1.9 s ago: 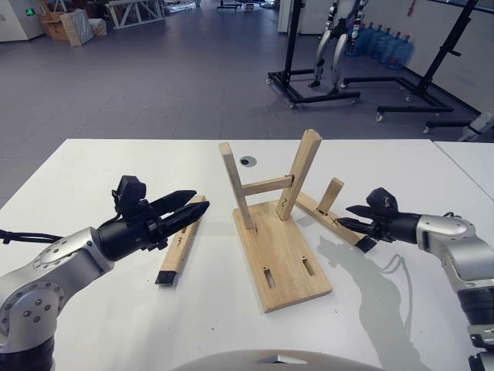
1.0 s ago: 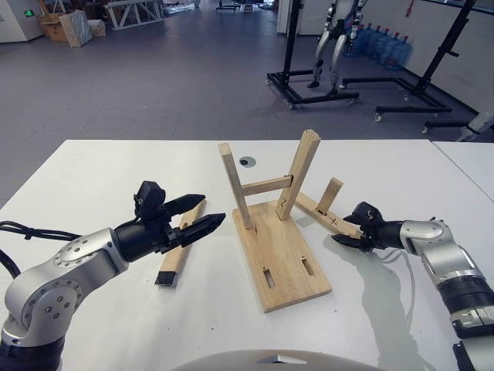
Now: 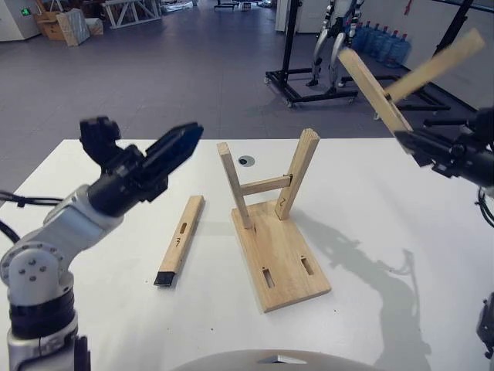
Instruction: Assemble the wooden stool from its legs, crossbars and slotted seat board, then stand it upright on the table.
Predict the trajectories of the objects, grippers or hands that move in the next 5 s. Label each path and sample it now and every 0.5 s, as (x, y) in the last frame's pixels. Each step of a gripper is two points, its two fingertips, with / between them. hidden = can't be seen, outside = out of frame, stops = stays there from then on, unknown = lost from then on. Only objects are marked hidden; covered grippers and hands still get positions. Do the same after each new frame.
wooden stool seat with two legs: (276, 228) (276, 228) (276, 228) (276, 228) (276, 228) (276, 228) (276, 228) (276, 228) (276, 228) (259, 212) (259, 207)
wooden leg with crossbar: (402, 92) (320, 103) (268, 111) (261, 117) (255, 123) (255, 132) (255, 145) (250, 184) (239, 189) (237, 188) (237, 197)
left gripper: (198, 123)/(204, 128) (216, 114)/(213, 102) (229, 106)/(221, 85) (235, 101)/(229, 80) (239, 98)/(235, 79) (236, 107)/(236, 94) (235, 115)/(242, 111) (242, 160)/(257, 169) (230, 165)/(243, 174) (231, 165)/(244, 174) (236, 174)/(246, 189)
right gripper: (404, 131)/(394, 134) (333, 147)/(323, 156) (288, 158)/(278, 172) (281, 164)/(272, 178) (275, 169)/(267, 184) (270, 174)/(264, 191) (270, 182)/(274, 203) (334, 217)/(327, 230) (334, 266)/(337, 311) (298, 243)/(289, 281) (312, 241)/(303, 273)

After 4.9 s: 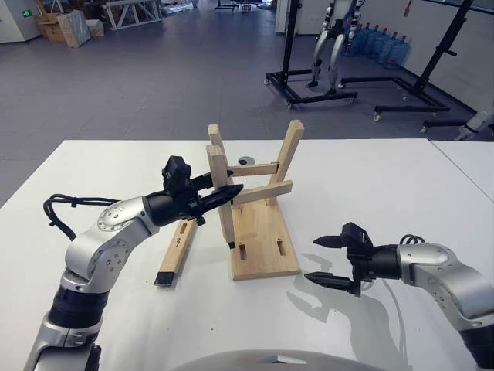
wooden leg with crossbar: (235, 194) (247, 207) (250, 197) (249, 209) (250, 207) (251, 209) (252, 210) (253, 216) (254, 222) (255, 228) (256, 232)
left gripper: (234, 172)/(244, 186) (245, 184)/(254, 199) (247, 174)/(257, 189) (249, 187)/(258, 202) (250, 185)/(259, 201) (251, 187)/(260, 204) (252, 189)/(261, 207) (252, 197)/(260, 217) (253, 206)/(260, 226) (253, 215)/(259, 237) (248, 212)/(253, 235)
right gripper: (313, 242)/(303, 275) (310, 235)/(301, 265) (307, 233)/(297, 263) (306, 234)/(296, 263) (303, 235)/(293, 264) (302, 235)/(292, 264) (300, 236)/(290, 265) (299, 236)/(290, 266) (299, 237)/(290, 267) (301, 242)/(291, 269) (303, 245)/(292, 271)

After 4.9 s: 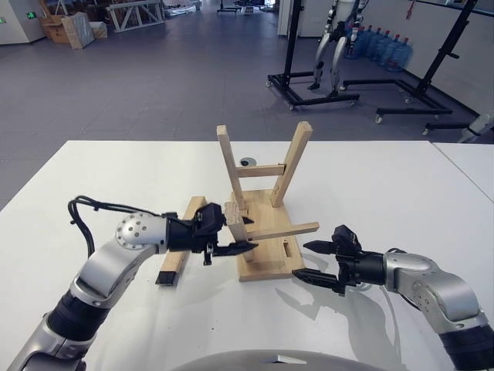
wooden stool seat with two legs: (264, 209) (263, 209) (263, 210) (258, 211) (253, 211) (238, 207) (232, 205) stops
wooden leg with crossbar: (255, 232) (258, 234) (260, 237) (260, 237) (260, 237) (265, 229) (267, 226) stops
left gripper: (254, 222)/(259, 245) (222, 172)/(232, 197) (190, 122)/(205, 148) (220, 132)/(234, 160) (265, 157)/(276, 188) (274, 156)/(285, 180) (218, 126)/(234, 146) (172, 179)/(187, 189) (168, 193)/(184, 200) (176, 190)/(191, 197) (184, 186)/(198, 195)
right gripper: (303, 245)/(292, 271) (305, 246)/(293, 272) (307, 248)/(295, 273) (305, 243)/(293, 268) (303, 237)/(291, 262) (301, 233)/(290, 257) (306, 232)/(293, 256) (295, 111)/(289, 125) (253, 98)/(247, 100) (199, 108)/(209, 91) (167, 122)/(205, 98)

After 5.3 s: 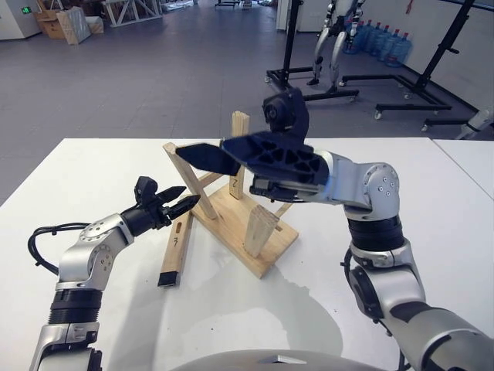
wooden leg with crossbar: (267, 226) (266, 227) (266, 228) (266, 228) (266, 228) (266, 228) (266, 228) (251, 231) (235, 234) (220, 237) (211, 238)
left gripper: (187, 188)/(201, 196) (189, 190)/(203, 199) (189, 194)/(204, 202) (179, 200)/(198, 204) (167, 220)/(187, 220) (167, 241)/(189, 243) (169, 242)/(192, 244) (171, 241)/(194, 242) (169, 240)/(190, 242) (166, 239)/(184, 243) (164, 238)/(181, 243)
right gripper: (174, 150)/(221, 144) (171, 168)/(204, 158) (186, 163)/(211, 150) (272, 61)/(311, 56) (321, 20)/(354, 0) (316, 34)/(338, 0) (353, 179)/(337, 192) (317, 221)/(300, 247) (305, 215)/(286, 238) (304, 205)/(281, 225) (305, 199)/(279, 216)

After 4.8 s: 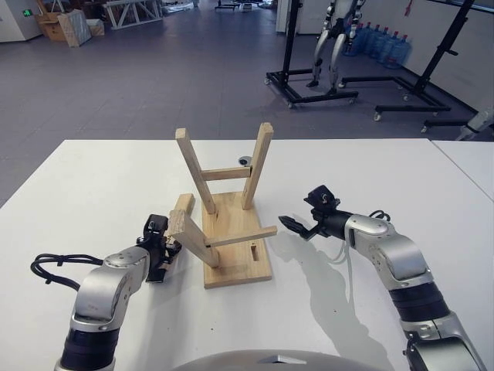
wooden leg marked 3: (172, 237) (173, 237) (99, 157) (161, 119) (222, 82) (249, 69) (252, 73) (254, 76) (314, 93) (355, 113) (350, 119)
left gripper: (164, 238)/(181, 243) (164, 237)/(180, 243) (88, 167)/(110, 167) (154, 128)/(171, 127) (220, 88)/(232, 87) (248, 77)/(258, 75) (250, 83)/(259, 82) (247, 86)/(256, 84) (177, 104)/(187, 101) (166, 232)/(178, 251) (195, 277)/(214, 303)
right gripper: (303, 199)/(278, 217) (308, 199)/(282, 215) (354, 158)/(323, 165) (304, 93)/(306, 96) (255, 28)/(289, 28) (235, 1)/(271, 0) (235, 1)/(255, 0) (239, 11)/(248, 2) (294, 48)/(292, 45) (334, 77)/(328, 81) (330, 85)/(324, 88)

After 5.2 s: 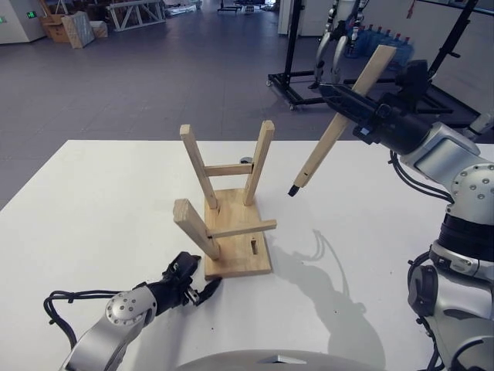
wooden stool seat with two legs: (232, 206) (229, 192) (230, 193) (230, 193) (230, 193) (230, 193) (230, 195) (229, 194) (227, 191) (224, 189) (222, 189)
wooden leg with crossbar: (213, 229) (183, 199) (184, 199) (184, 199) (184, 199) (184, 199) (184, 200) (182, 198) (180, 194) (175, 191) (172, 192)
wooden leg marked 3: (345, 118) (328, 122) (301, 182) (286, 200) (273, 209) (268, 215) (262, 215) (251, 212) (244, 205) (239, 203) (235, 205)
left gripper: (201, 257)/(222, 278) (161, 243)/(185, 252) (131, 243)/(155, 253) (136, 240)/(159, 251) (139, 238)/(162, 249) (143, 237)/(166, 249) (147, 236)/(170, 249) (150, 236)/(173, 249) (155, 235)/(179, 249) (159, 222)/(182, 236) (158, 202)/(182, 214)
right gripper: (324, 85)/(318, 87) (310, 87)/(302, 92) (283, 148)/(269, 162) (275, 168)/(263, 179) (259, 179)/(249, 195) (253, 186)/(244, 204) (244, 188)/(235, 206) (230, 186)/(222, 205) (224, 181)/(214, 198) (217, 179)/(207, 196) (213, 182)/(204, 199)

